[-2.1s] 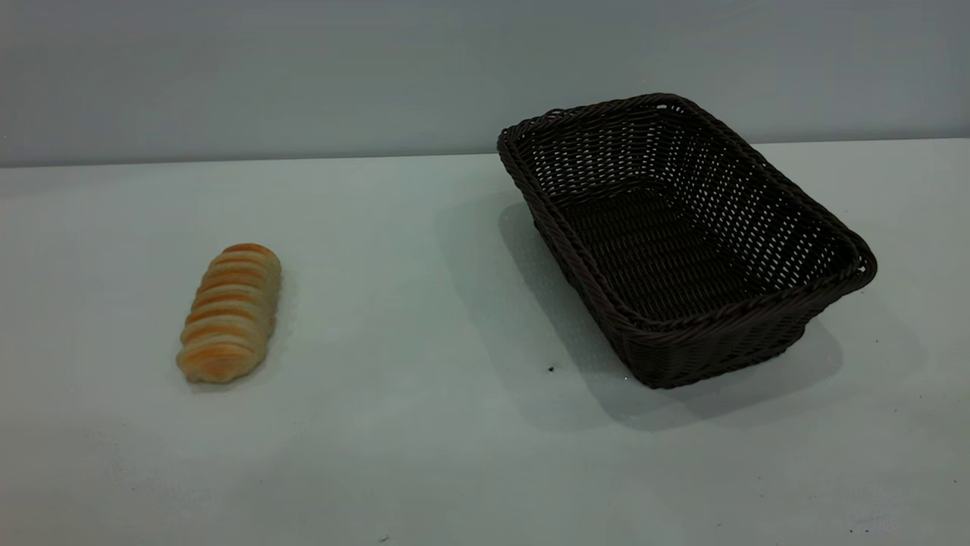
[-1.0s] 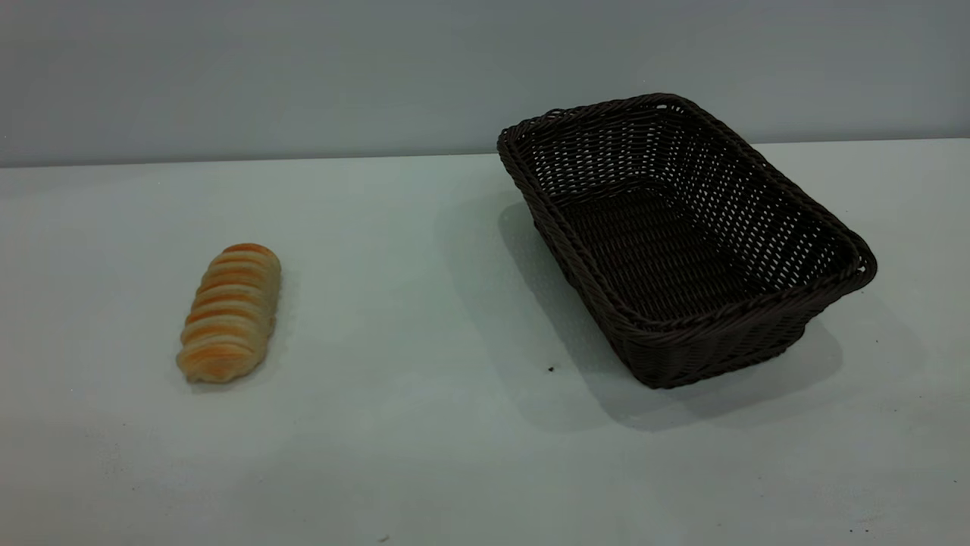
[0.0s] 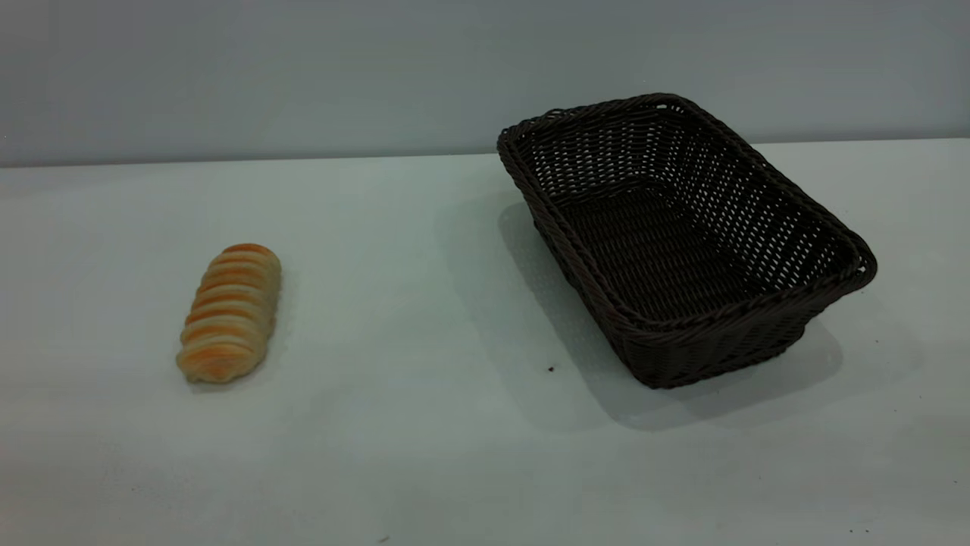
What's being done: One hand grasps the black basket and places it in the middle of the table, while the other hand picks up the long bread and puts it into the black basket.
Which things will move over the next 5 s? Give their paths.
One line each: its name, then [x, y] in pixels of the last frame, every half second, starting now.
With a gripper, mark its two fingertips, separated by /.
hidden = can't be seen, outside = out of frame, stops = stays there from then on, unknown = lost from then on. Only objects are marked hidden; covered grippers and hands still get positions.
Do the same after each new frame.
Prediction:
black wicker basket: [682, 240] [682, 240] [682, 240] [682, 240] [682, 240] [682, 240] [679, 238] [663, 234] [608, 247] [553, 260] [499, 273]
robot's right gripper: outside outside [932, 237]/outside [839, 243]/[903, 286] [828, 271]/[887, 317] [826, 253]/[881, 301] [809, 280]/[862, 326] [738, 305]/[775, 336] [762, 305]/[777, 311] [753, 211]/[768, 213] [655, 250]/[668, 251]

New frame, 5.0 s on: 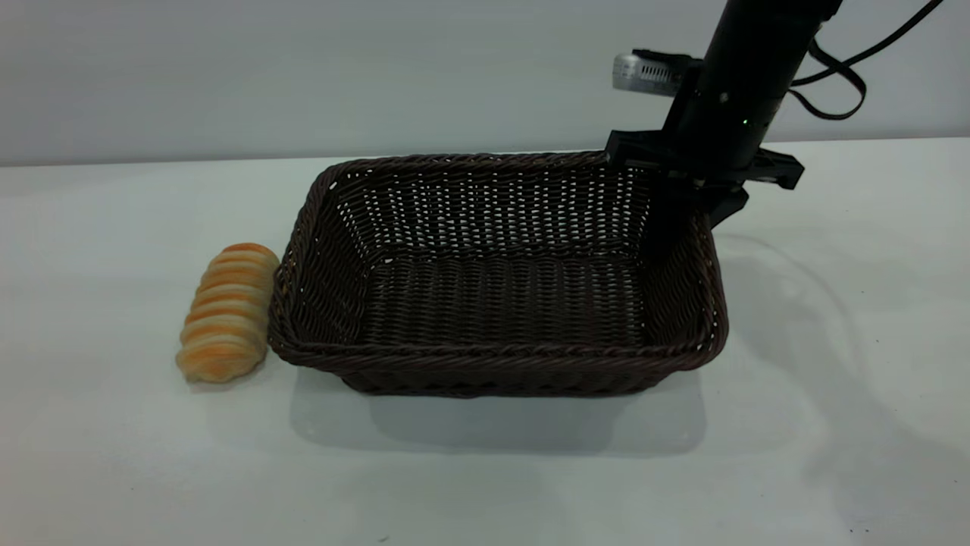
long ridged bread: [230, 312] [230, 312] [230, 312] [230, 312] [230, 312] [230, 312] [230, 312] [230, 313] [217, 259] [303, 191] [359, 208]
robot's left gripper: outside outside outside outside outside outside [110, 276]/[153, 292] [180, 298]/[207, 324] [201, 316]/[206, 320] [267, 169]/[272, 169] [380, 209]/[396, 211]
robot's right gripper: [655, 250]/[668, 251] [641, 230]/[669, 231] [664, 142]/[716, 141] [746, 58]/[802, 47] outside outside outside outside outside stops

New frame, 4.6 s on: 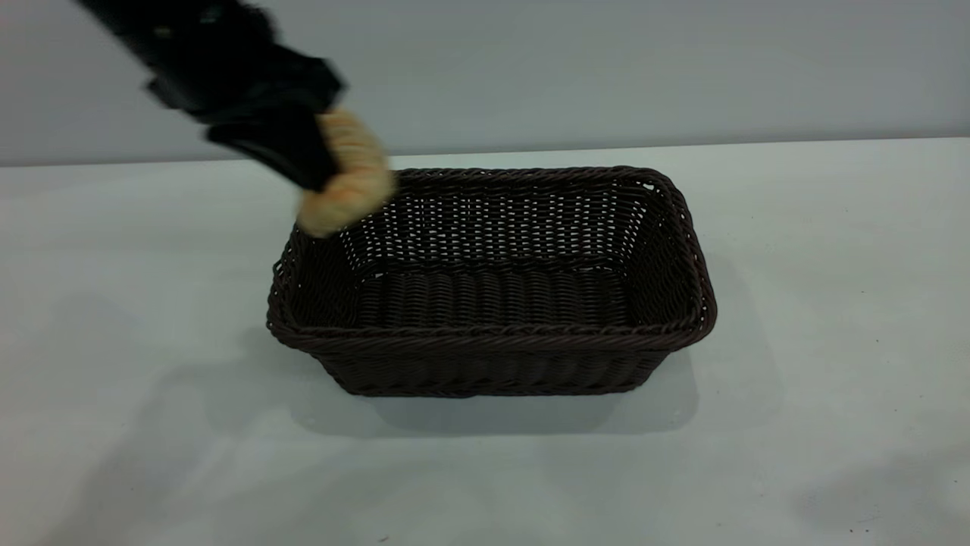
long ridged bread: [341, 173] [365, 222] [390, 271] [403, 299] stops
robot's left gripper: [333, 178]/[338, 179] [372, 205]/[402, 210] outside outside outside outside outside outside outside outside outside

